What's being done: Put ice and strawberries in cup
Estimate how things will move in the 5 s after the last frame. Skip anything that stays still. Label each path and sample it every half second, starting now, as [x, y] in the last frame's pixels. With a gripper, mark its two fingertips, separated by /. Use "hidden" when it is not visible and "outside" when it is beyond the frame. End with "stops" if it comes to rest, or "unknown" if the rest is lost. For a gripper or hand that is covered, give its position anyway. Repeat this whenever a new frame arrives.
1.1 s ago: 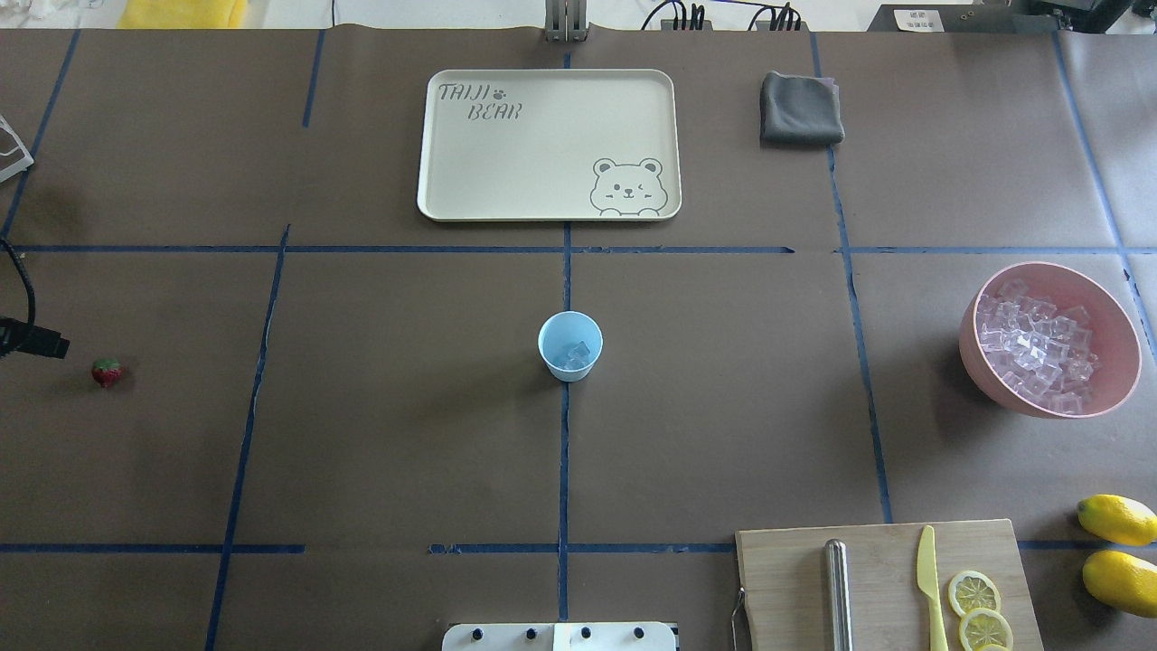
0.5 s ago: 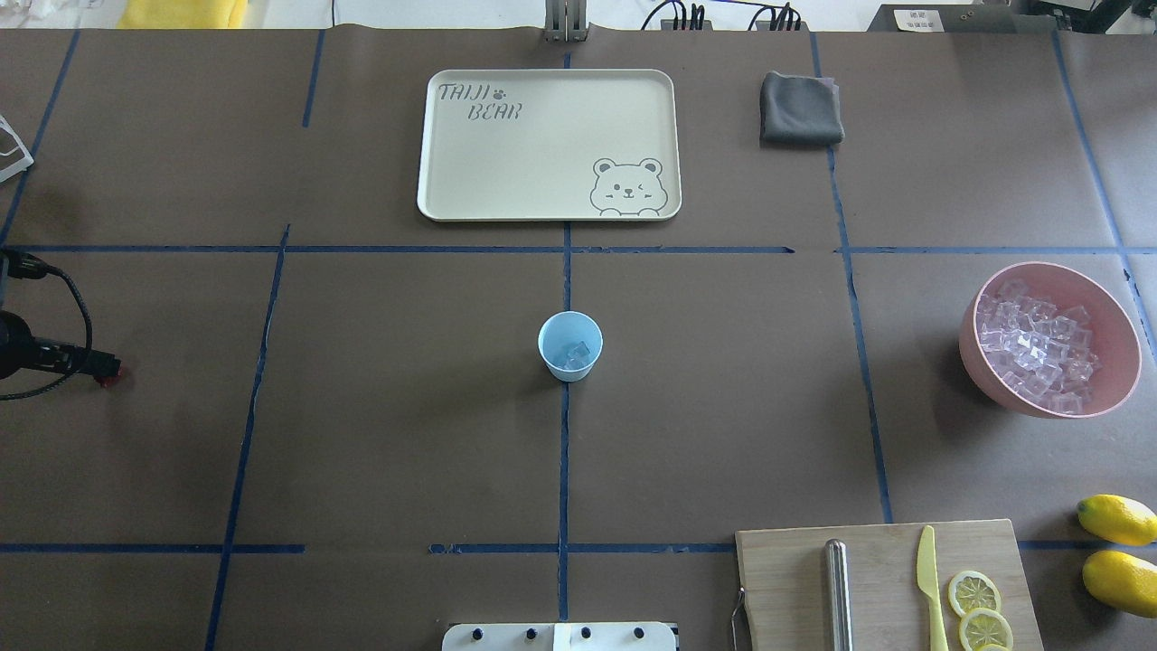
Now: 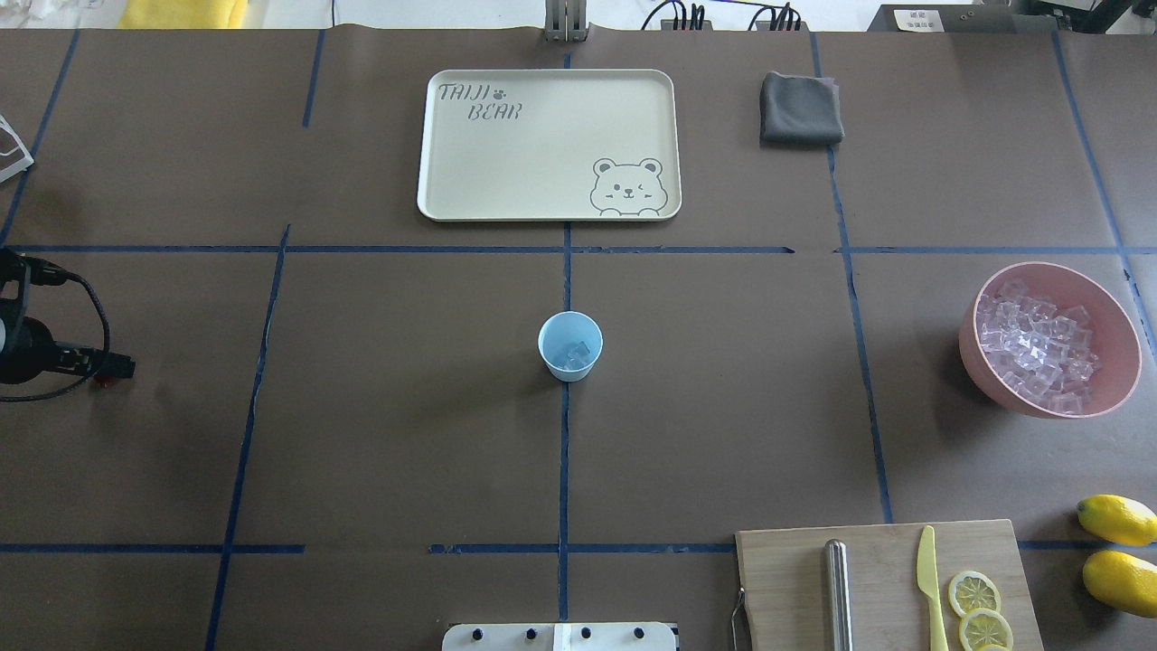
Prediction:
red strawberry: [109, 373] [109, 373] [109, 373] [107, 373] [105, 368] [118, 338] [131, 308] [330, 330] [504, 334] [556, 324] [562, 332]
robot's left gripper: [70, 360]/[132, 370] [73, 359]/[135, 369] [94, 362]/[126, 367] [103, 362]/[124, 365] [98, 360]/[119, 363] [73, 333]/[98, 336] [141, 285]/[172, 290] [361, 344]/[391, 347] [509, 321]/[535, 322] [549, 310]/[574, 310] [540, 310]/[586, 310]

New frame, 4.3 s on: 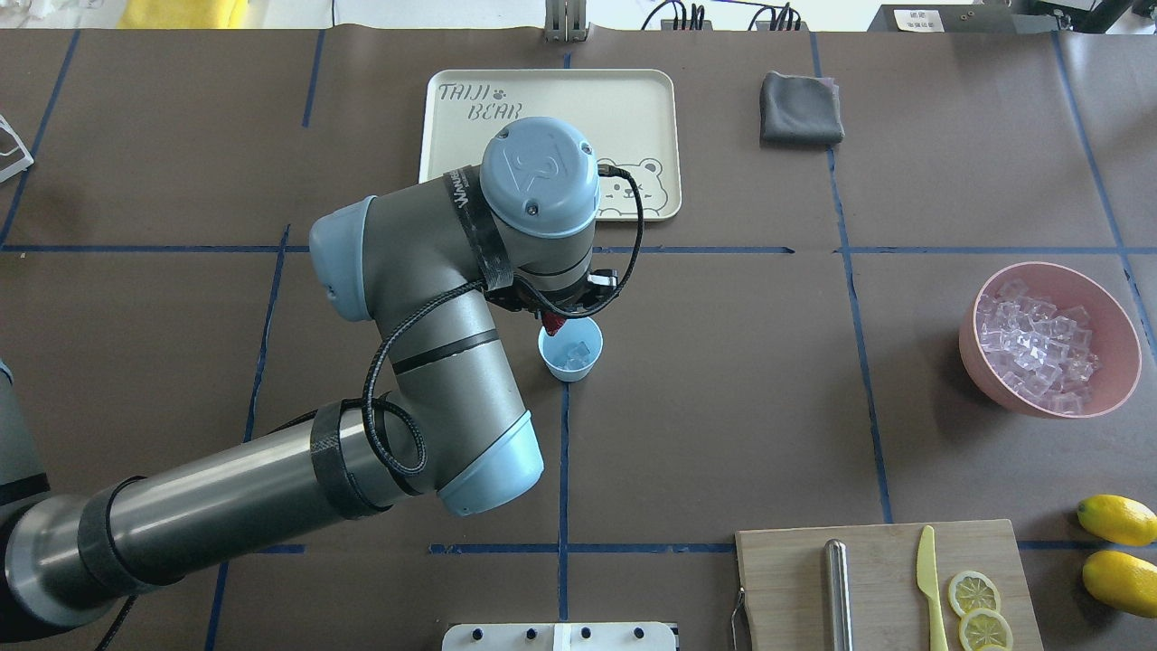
red strawberry: [553, 320] [559, 328] [565, 336] [571, 343] stops
robot's left gripper: [540, 312]/[565, 312] [550, 311]/[576, 311] [527, 308]/[599, 307] [480, 296]/[554, 302] [292, 226]/[367, 243] [32, 150]/[106, 175] outside outside outside outside outside

